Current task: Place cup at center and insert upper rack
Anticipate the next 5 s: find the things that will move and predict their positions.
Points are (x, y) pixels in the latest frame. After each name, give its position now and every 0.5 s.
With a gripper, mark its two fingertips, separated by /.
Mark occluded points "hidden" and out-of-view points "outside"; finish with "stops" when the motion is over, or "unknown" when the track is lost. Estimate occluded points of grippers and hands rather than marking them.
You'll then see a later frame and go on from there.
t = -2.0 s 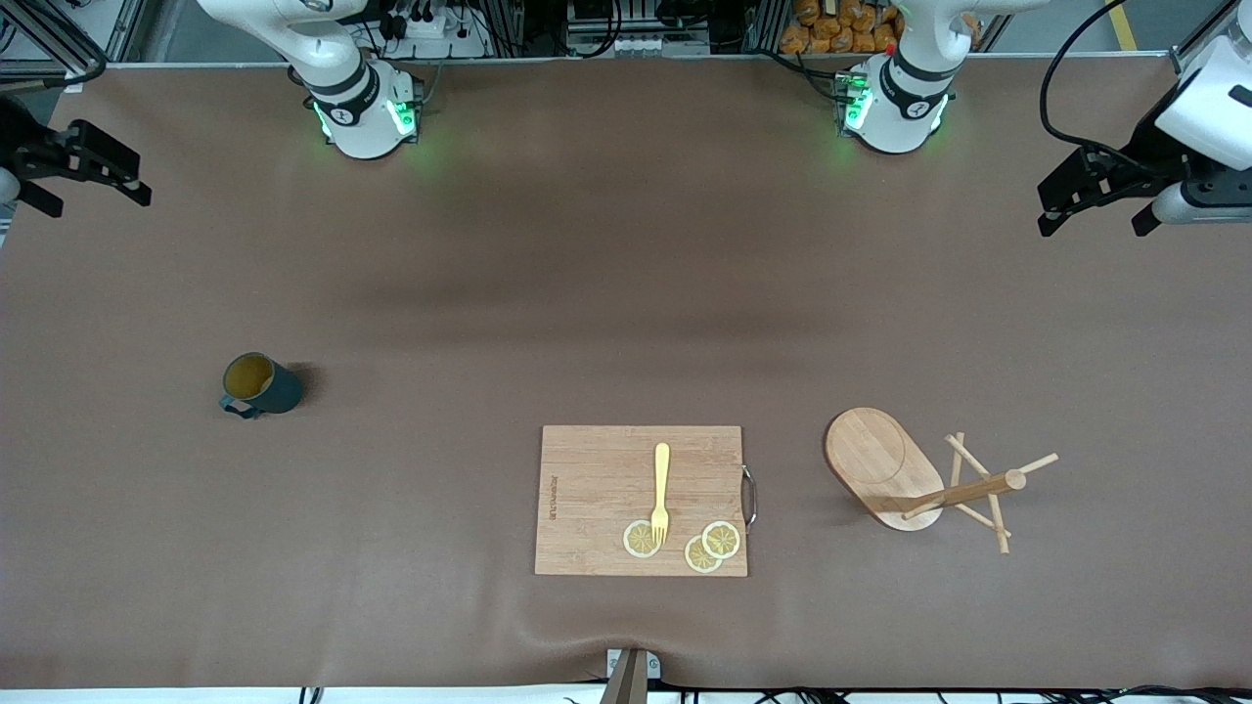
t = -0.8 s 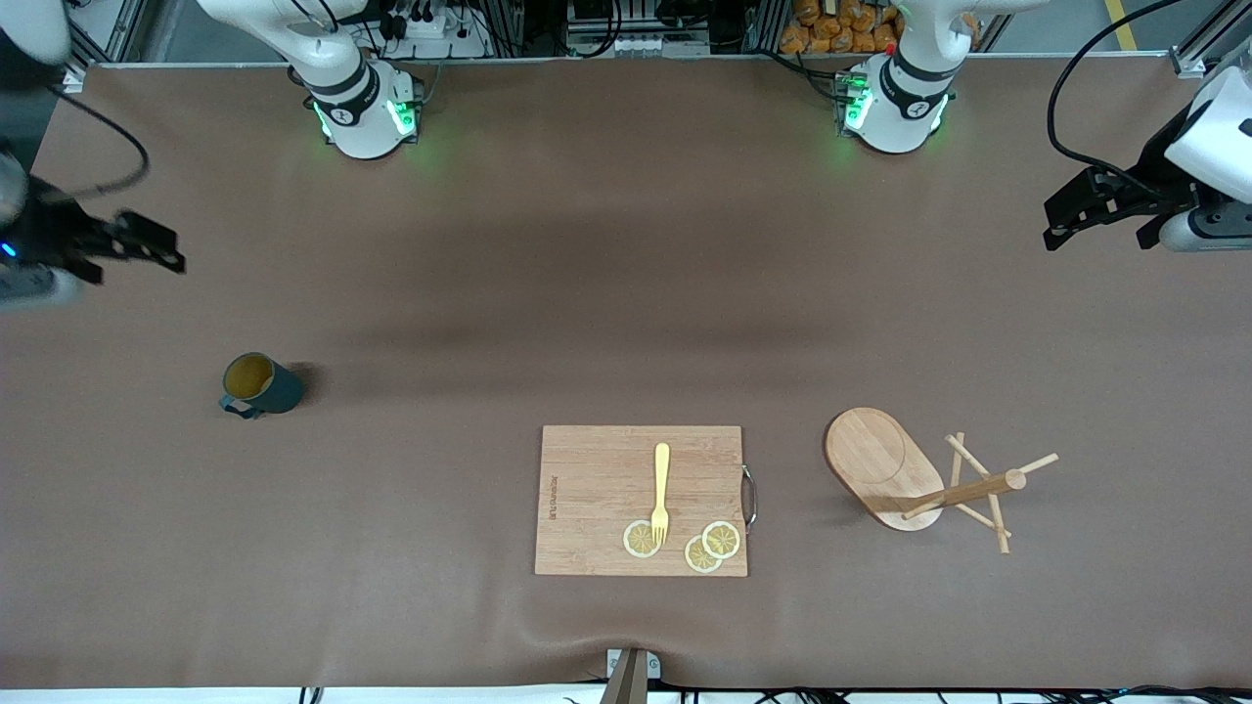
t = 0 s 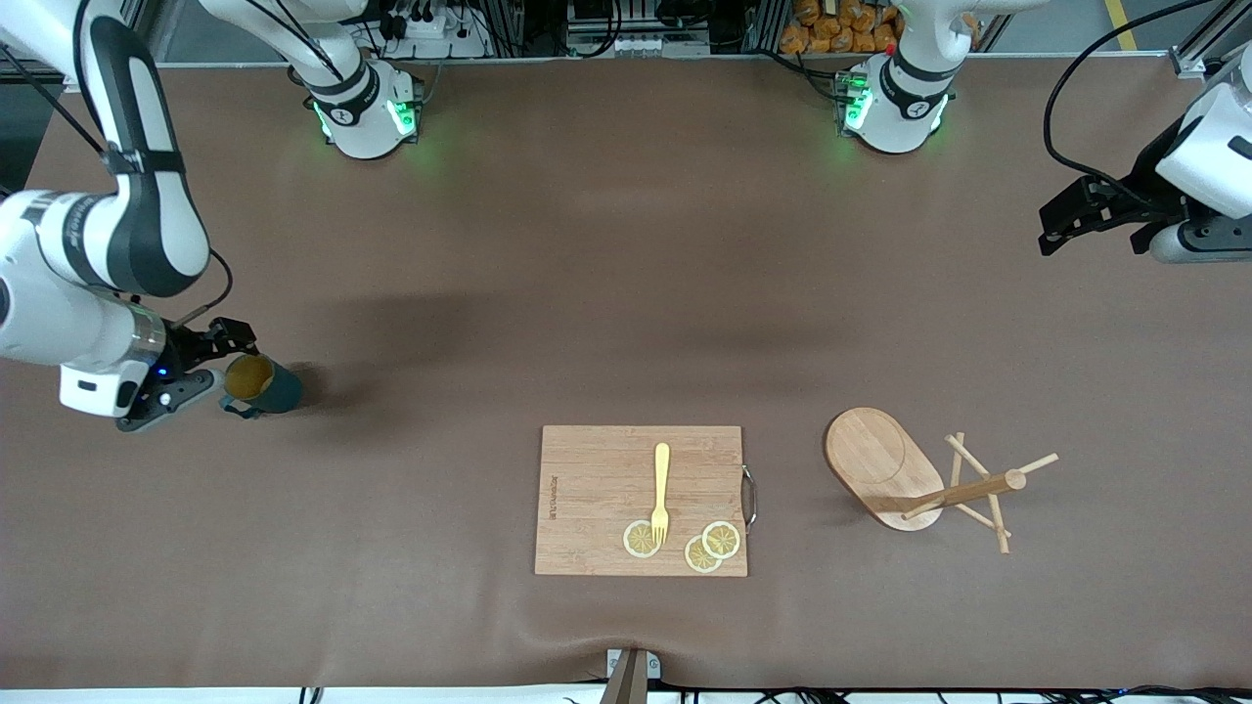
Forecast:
dark teal mug: (260, 385) (260, 385) (261, 385) (266, 387) (274, 393) (329, 391) (456, 352) (574, 279) (629, 228) (650, 220) (654, 218)
robot's left gripper: (1044, 249)/(1129, 247) (1033, 262)/(1115, 260) (1030, 262)/(1112, 260) (1029, 264)/(1110, 262) (1029, 264)/(1110, 262) (1029, 264)/(1111, 262) (1042, 263)/(1125, 265) (1057, 263)/(1140, 266) (1057, 265)/(1140, 269) (1062, 283)/(1144, 290) (1056, 302)/(1137, 309)
robot's right gripper: (198, 381)/(251, 350) (241, 383)/(285, 352) (255, 372)/(295, 341) (268, 371)/(292, 352) (272, 372)/(275, 369) (325, 381)/(327, 380) (458, 344)/(460, 343) (591, 259)/(594, 259) (654, 210)/(657, 210) (673, 210)/(676, 211) (675, 213)/(677, 214)

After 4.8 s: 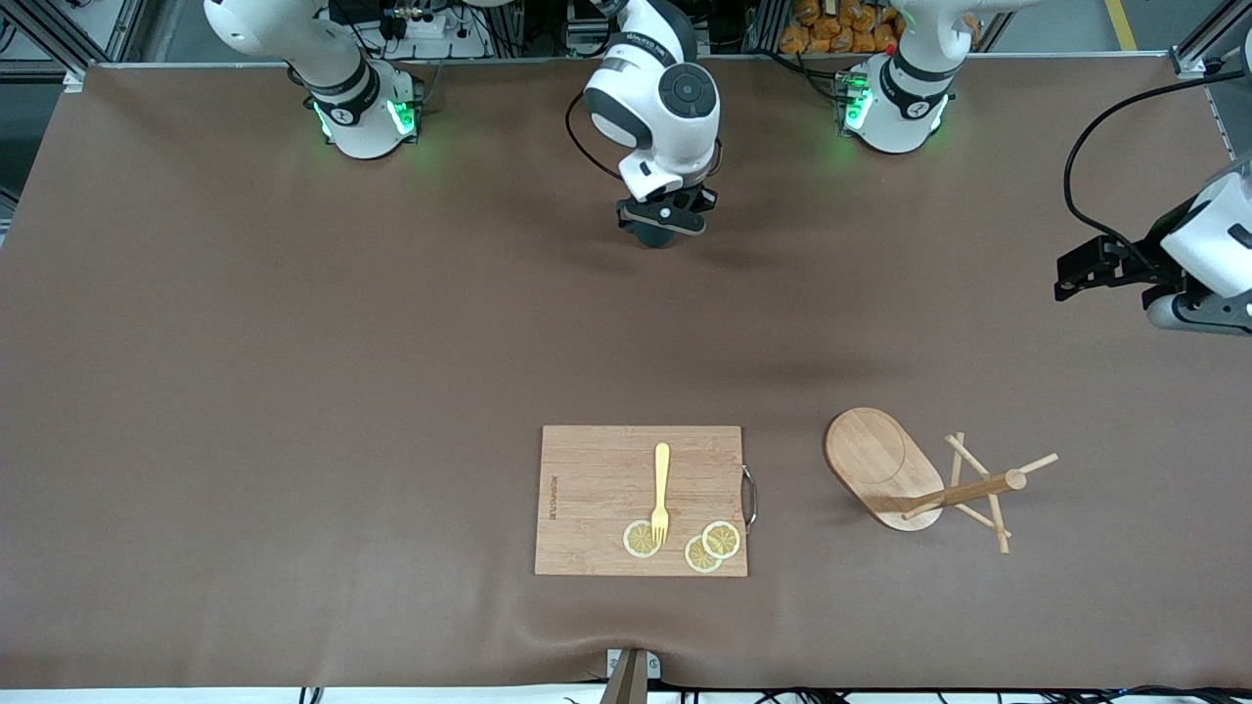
dark teal mug: (653, 219) (655, 217) (657, 215) (657, 222) (657, 230) (656, 242) stops
robot's left gripper: (1059, 296)/(1140, 303) (1054, 304)/(1135, 312) (1056, 307)/(1136, 315) (1055, 309)/(1136, 317) (1056, 309)/(1138, 318) (1061, 304)/(1145, 313) (1063, 302)/(1147, 311) (1056, 290)/(1142, 301) (1032, 288)/(1115, 294) (977, 285)/(1057, 282) (855, 283)/(929, 267)
robot's right gripper: (674, 212)/(677, 213) (676, 213)/(678, 214) (678, 212)/(680, 213) (680, 217)/(685, 220) (681, 221)/(683, 222) (672, 249)/(674, 250) (665, 241)/(685, 251) (655, 230)/(707, 249) (411, 186)/(484, 197) (142, 206)/(230, 202) (31, 243)/(122, 235)

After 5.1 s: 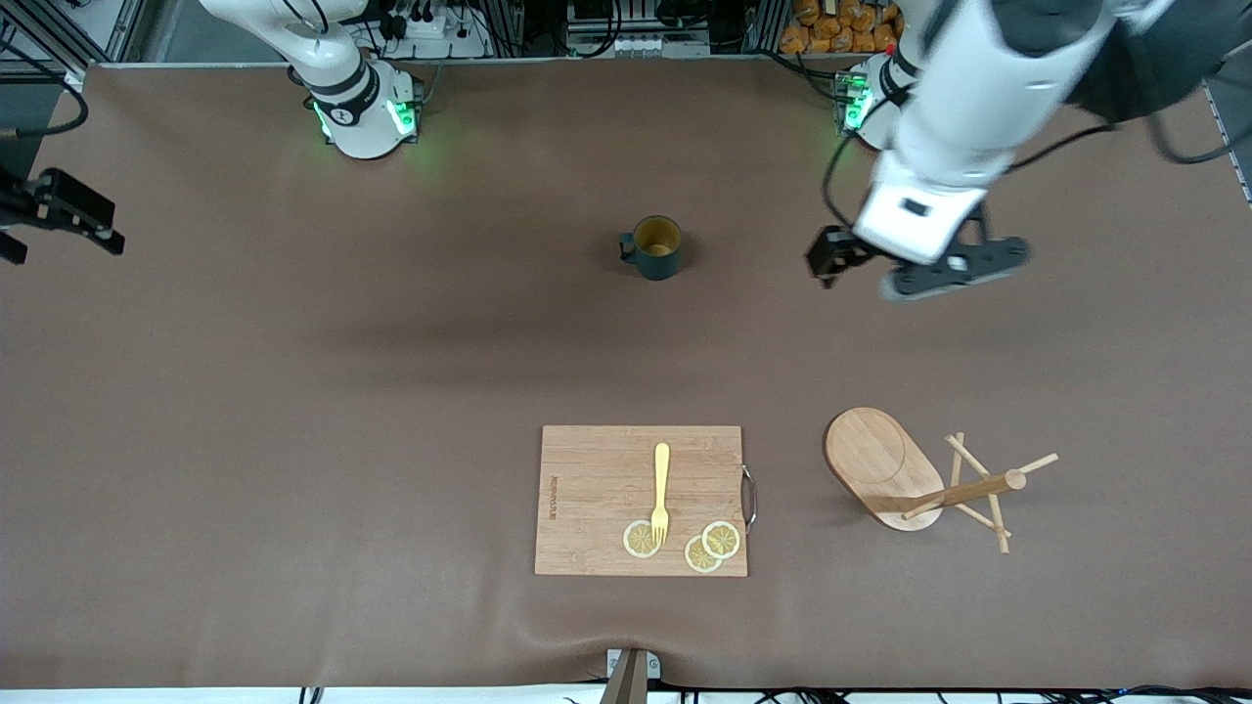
robot's left gripper: (824, 281)/(897, 262) (683, 250)/(740, 212) (617, 238)/(658, 194) (602, 249)/(623, 202) (611, 257)/(616, 212) (606, 266)/(607, 220) (610, 264)/(609, 222) (613, 264)/(612, 225) (622, 262)/(621, 225) (622, 253)/(621, 227) (621, 246)/(621, 226)
robot's right gripper: (27, 258)/(118, 249) (68, 289)/(151, 283) (96, 277)/(172, 271) (76, 271)/(154, 268) (54, 271)/(136, 271) (46, 272)/(126, 273) (44, 273)/(124, 274) (44, 275)/(127, 273) (54, 268)/(138, 264) (74, 266)/(154, 260) (75, 266)/(154, 260)

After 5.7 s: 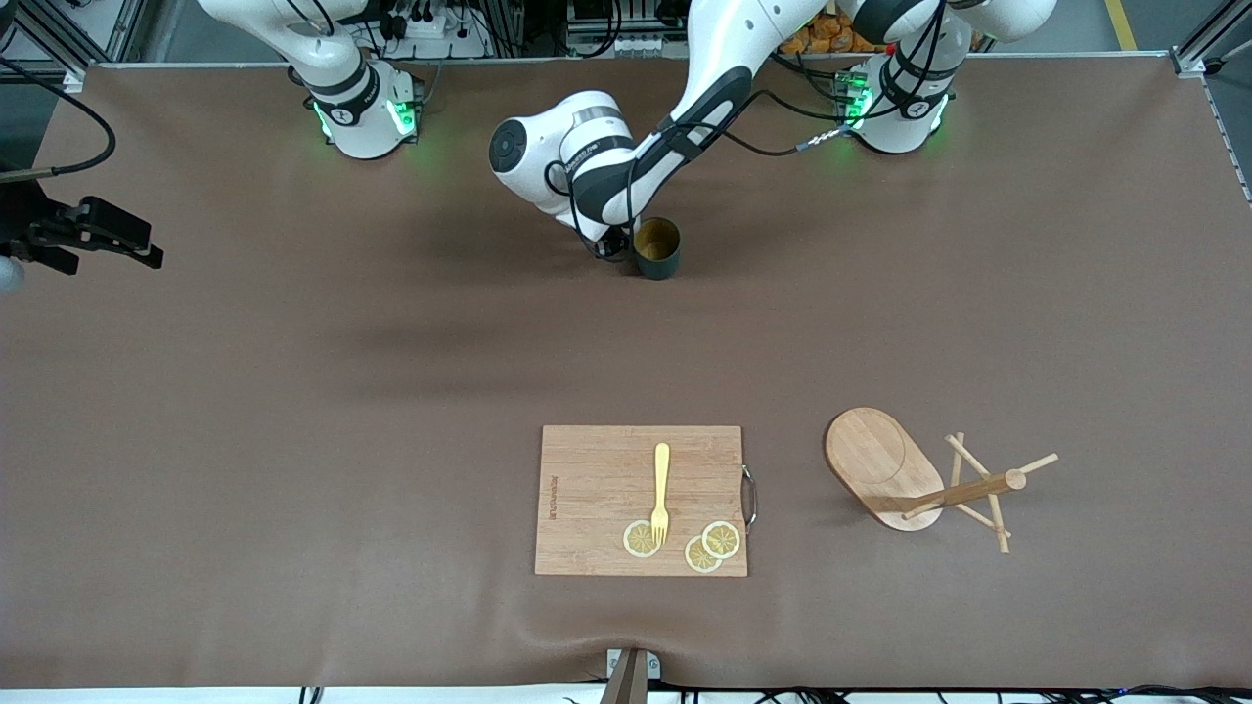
dark teal mug: (655, 248) (649, 237) (666, 245) (688, 258) (712, 279) (741, 294) (776, 309) (836, 329) (889, 357) (901, 374) (912, 390)
robot's left gripper: (624, 239)/(624, 229) (613, 227)/(613, 216) (622, 222)/(622, 210) (652, 235)/(654, 221) (678, 250)/(681, 235) (712, 262)/(717, 247) (764, 277)/(771, 262) (845, 286)/(853, 273) (915, 326)/(920, 315) (923, 343)/(927, 332) (937, 361)/(940, 349)

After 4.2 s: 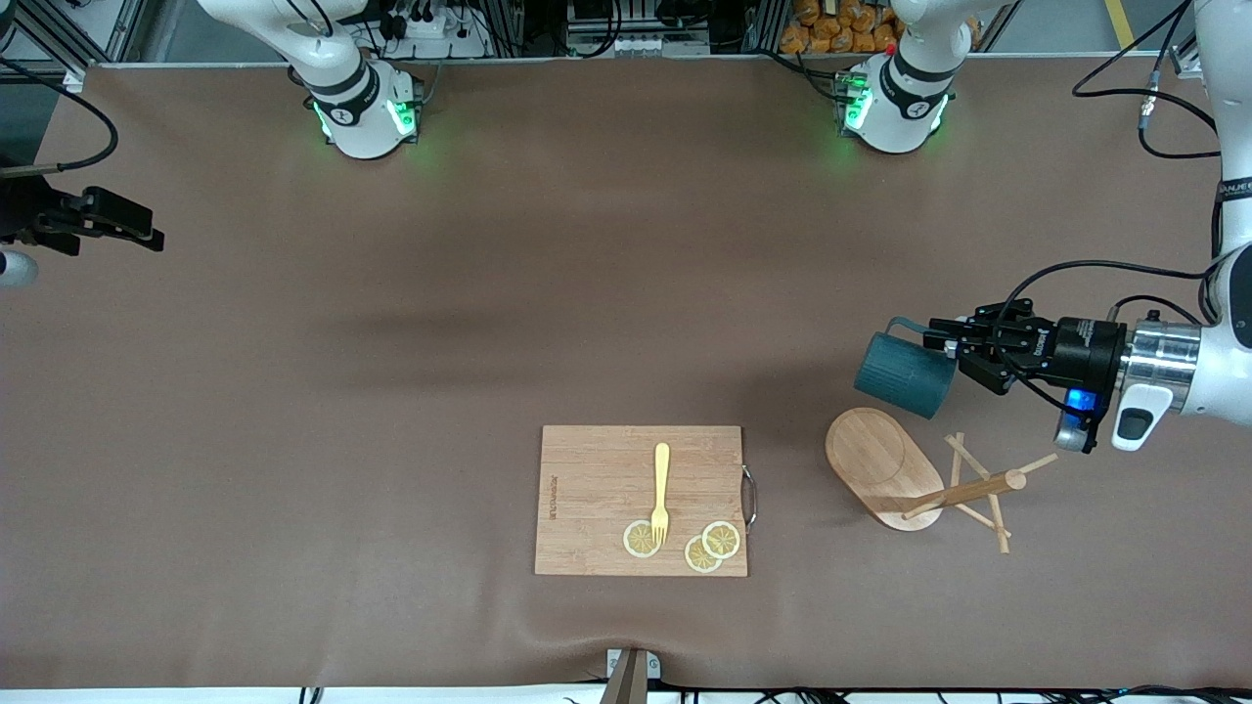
dark teal mug: (904, 370) (902, 380) (920, 399) (933, 414) (947, 424) (951, 438) (945, 449) (937, 453) (937, 456) (944, 452) (948, 448)
robot's left gripper: (923, 338)/(928, 327) (921, 348)/(925, 337) (944, 368)/(946, 357) (958, 381)/(958, 370) (971, 388)/(969, 379) (979, 403)/(975, 393) (970, 414)/(964, 404) (962, 419)/(956, 408) (962, 422)/(957, 412) (966, 425)/(958, 411) (989, 441)/(966, 404)

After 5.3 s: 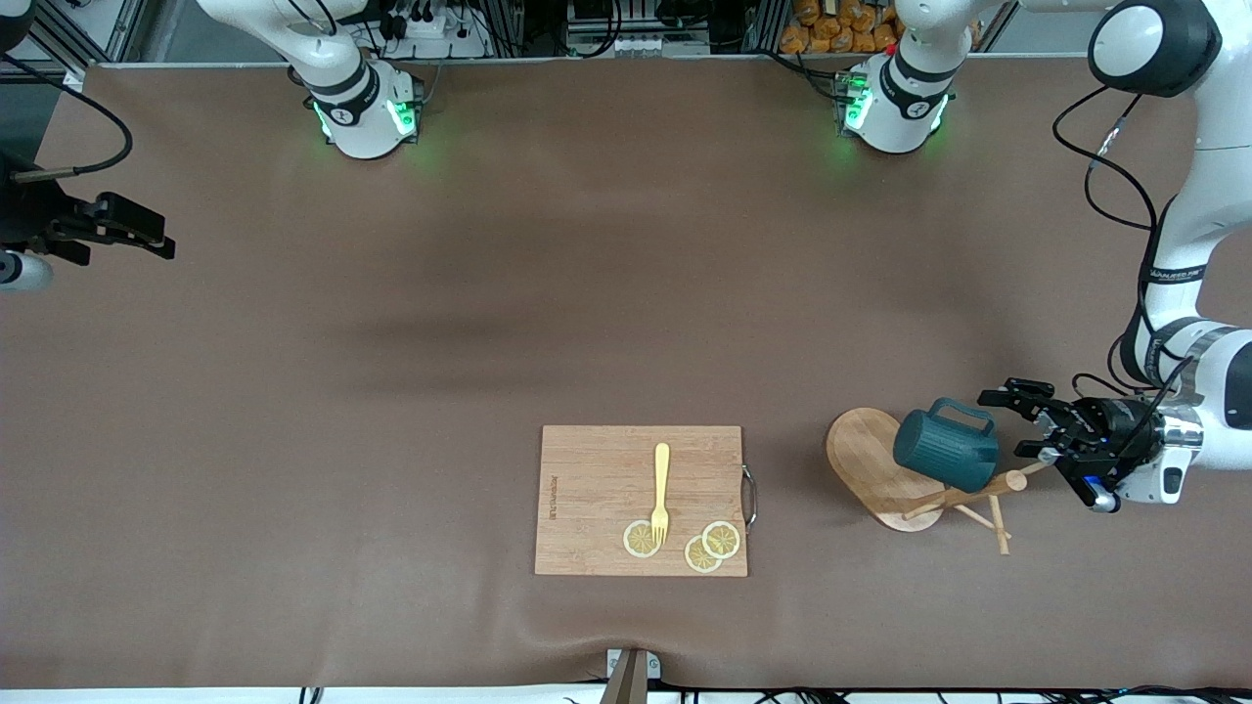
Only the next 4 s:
robot's left gripper: (1020, 447)/(984, 399) (1072, 431)/(1027, 379) (1166, 390)/(1107, 332) (1188, 355)/(1131, 297) (1112, 371)/(1082, 323) (1021, 330)/(1046, 303) (1026, 265)/(1092, 259) (1043, 234)/(1118, 228) (1053, 224)/(1134, 217)

